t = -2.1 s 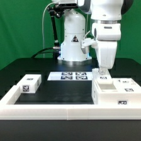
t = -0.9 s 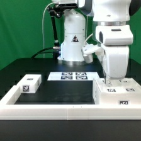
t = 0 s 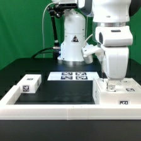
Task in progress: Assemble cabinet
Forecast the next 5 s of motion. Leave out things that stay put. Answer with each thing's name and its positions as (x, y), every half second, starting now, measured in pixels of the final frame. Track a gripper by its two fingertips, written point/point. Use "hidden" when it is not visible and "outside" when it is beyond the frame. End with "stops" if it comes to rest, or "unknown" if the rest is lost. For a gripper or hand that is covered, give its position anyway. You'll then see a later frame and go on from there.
gripper: (110, 88)/(105, 80) (110, 89)/(104, 78) (105, 71)/(104, 64) (102, 71)/(105, 65) (95, 72)/(112, 68) (97, 72)/(120, 68) (98, 75)/(123, 75) (100, 77)/(125, 77) (99, 84)/(123, 83) (99, 85)/(124, 83) (100, 89)/(124, 87)

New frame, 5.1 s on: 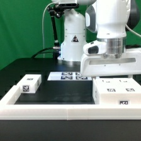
white cabinet door: (108, 86) (108, 86) (108, 86) (108, 86) (108, 86) (108, 85) (108, 85) (108, 83) (108, 81) (108, 81) (108, 79)
white cabinet body: (118, 92) (118, 92) (118, 92) (118, 92) (118, 92) (118, 92) (117, 91) (117, 89) (117, 87) (117, 87) (117, 85)
gripper: (100, 89)/(124, 87) (97, 89)/(122, 88) (99, 90)/(124, 88) (97, 91)/(122, 90) (99, 91)/(120, 90) (107, 91)/(113, 90) (110, 91)/(110, 91) (110, 86)/(110, 86) (110, 81)/(110, 81) (110, 76)/(110, 76) (111, 70)/(111, 70)

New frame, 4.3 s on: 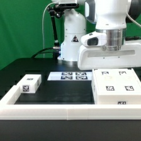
white cabinet door: (108, 81) (108, 80) (109, 79) (109, 78) (109, 77) (109, 76) (108, 77) (107, 78) (106, 79) (108, 86) (108, 86)
white cabinet body: (117, 87) (117, 85) (117, 83) (118, 82) (118, 80) (118, 79) (117, 80) (116, 80) (115, 80) (117, 83) (117, 83)
gripper: (110, 81)/(110, 81) (112, 69)/(112, 69) (111, 70)/(111, 70) (112, 61)/(112, 61) (112, 64)/(112, 64) (113, 58)/(113, 58) (112, 61)/(112, 61) (111, 55)/(112, 55) (111, 53)/(111, 53) (111, 51)/(111, 50) (106, 51)/(116, 50)

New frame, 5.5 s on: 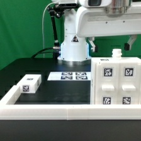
white cabinet top block: (30, 84) (30, 84) (30, 84) (30, 84) (30, 84) (30, 84) (30, 84) (30, 84) (30, 84) (33, 83) (49, 70)
gripper: (97, 52)/(125, 50) (78, 55)/(104, 54) (40, 63)/(65, 62) (35, 64)/(61, 63) (29, 67)/(54, 66) (19, 73)/(43, 72) (16, 78)/(39, 77) (17, 82)/(41, 80) (20, 83)/(40, 82) (22, 83)/(39, 82) (37, 68)/(54, 67)

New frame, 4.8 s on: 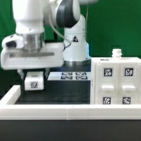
white cabinet door: (108, 86) (108, 86) (108, 86) (108, 86) (108, 86) (108, 86) (108, 86) (104, 86) (105, 87) stops
white cabinet body: (117, 83) (117, 83) (117, 83) (117, 83) (117, 83) (117, 83) (117, 83) (113, 84) stops
white cabinet top block: (34, 81) (72, 53) (95, 43) (98, 42) (109, 38) (121, 43) (119, 45) (117, 49) (118, 49) stops
gripper: (27, 78)/(43, 77) (58, 54)/(76, 53) (91, 38)/(111, 38) (89, 40)/(108, 40) (95, 37)/(116, 37) (107, 41)/(130, 41) (105, 43)/(128, 42) (102, 47)/(125, 47) (103, 47)/(126, 47) (99, 48)/(131, 47) (98, 44)/(131, 43)

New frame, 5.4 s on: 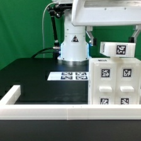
white cabinet door: (105, 87) (105, 87) (105, 87) (106, 87) (109, 87) (113, 86) stops
white cabinet body: (114, 84) (114, 84) (114, 84) (116, 84) (118, 84) (122, 84) stops
white cabinet top block: (118, 50) (117, 50) (117, 50) (115, 50) (118, 49) (121, 49) (123, 49) stops
gripper: (97, 45)/(129, 44) (102, 45)/(124, 45) (102, 45)/(125, 45) (105, 45)/(127, 45) (112, 45)/(129, 45) (118, 45)/(131, 45) (125, 45)/(130, 45) (128, 45)/(126, 46) (130, 40)/(130, 40) (130, 38)/(135, 37) (125, 36)/outside

